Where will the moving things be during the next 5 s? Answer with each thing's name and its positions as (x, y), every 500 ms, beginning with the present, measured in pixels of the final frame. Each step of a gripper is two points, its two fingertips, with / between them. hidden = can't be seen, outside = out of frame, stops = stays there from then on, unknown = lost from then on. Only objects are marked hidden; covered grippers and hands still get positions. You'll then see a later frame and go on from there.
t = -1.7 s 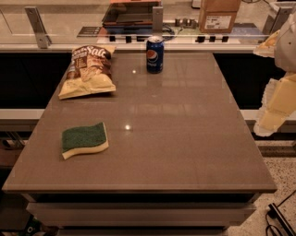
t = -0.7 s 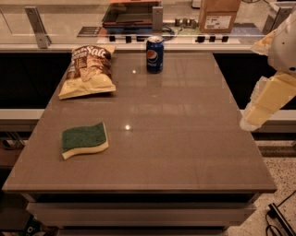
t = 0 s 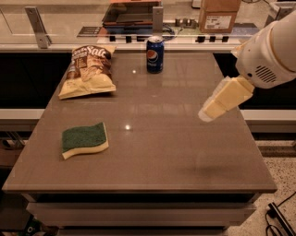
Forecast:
robot gripper: (203, 118)/(205, 112) (185, 105)/(188, 100) (170, 88)/(173, 83) (168, 86)/(172, 81) (164, 80)/(169, 73) (152, 73)/(157, 66) (144, 68)/(151, 61) (140, 65)/(149, 57) (141, 62)/(150, 54) (138, 58)/(147, 50) (135, 55)/(146, 47)

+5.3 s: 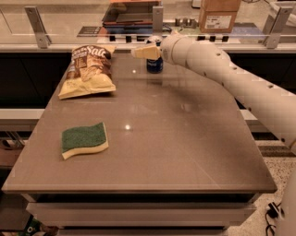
blue Pepsi can: (155, 55) (153, 55) (153, 55) (151, 55) (149, 54) (150, 53) (151, 52) (150, 52) (150, 52) (150, 53) (149, 56)
robot gripper: (133, 53)/(146, 44) (138, 49)/(145, 44) (140, 48)/(146, 44) (139, 48)/(144, 44) (137, 46)/(143, 42) (138, 44)/(144, 41) (139, 43)/(144, 40) (139, 43)/(144, 40) (139, 44)/(144, 41) (139, 45)/(144, 42) (137, 48)/(142, 44)

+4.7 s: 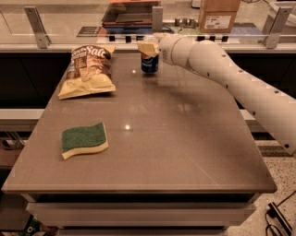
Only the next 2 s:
robot gripper: (138, 46)/(144, 42) (136, 49)/(142, 45) (133, 51)/(140, 46) (129, 54)/(139, 46) (124, 57)/(137, 47)

